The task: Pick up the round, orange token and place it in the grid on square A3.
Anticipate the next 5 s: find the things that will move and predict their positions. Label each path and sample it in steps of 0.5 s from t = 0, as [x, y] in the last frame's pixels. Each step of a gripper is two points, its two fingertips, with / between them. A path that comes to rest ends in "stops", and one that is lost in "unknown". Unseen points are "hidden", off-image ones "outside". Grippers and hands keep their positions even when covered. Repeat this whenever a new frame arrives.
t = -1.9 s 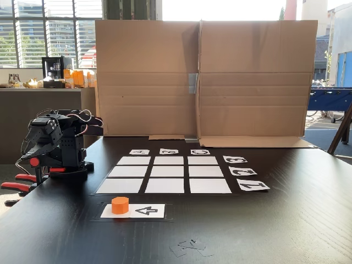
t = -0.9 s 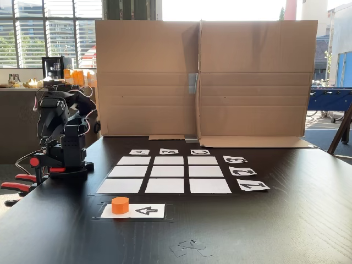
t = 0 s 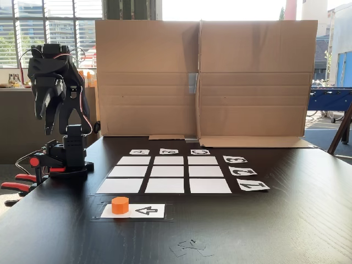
round orange token: [120, 205] [120, 205] [120, 205] [120, 205] [120, 205] [120, 205] [120, 206] [120, 206] [120, 200] [118, 179] [118, 156]
black robot gripper: [48, 134]/[39, 119] [73, 150]/[76, 138] [98, 165]/[113, 157] [106, 181]/[125, 178] [107, 191]/[132, 188] [109, 198]/[139, 196] [113, 201]/[137, 200] [114, 201]/[129, 201] [114, 195]/[129, 195] [111, 174]/[128, 174] [109, 153]/[128, 151]

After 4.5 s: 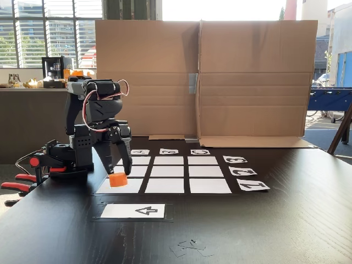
round orange token: [118, 179] [118, 156] [135, 142] [142, 136] [137, 138] [131, 141] [132, 149] [133, 155] [131, 157] stops
black robot gripper: [111, 174]/[128, 174] [109, 153]/[128, 151] [125, 141]/[141, 136] [136, 137]/[145, 132] [133, 139]/[138, 135] [129, 141]/[130, 137] [130, 149]/[131, 145] [131, 156]/[133, 151] [129, 160]/[130, 153] [138, 152]/[147, 125] [135, 108]/[140, 85]

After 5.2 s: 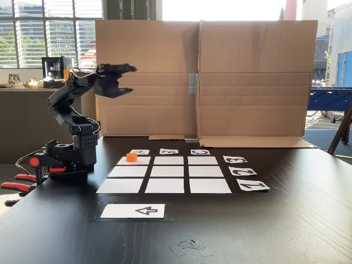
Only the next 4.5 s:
black robot gripper: [133, 90]/[137, 69] [36, 135]/[36, 131] [18, 155]/[17, 150] [19, 158]/[18, 153] stops

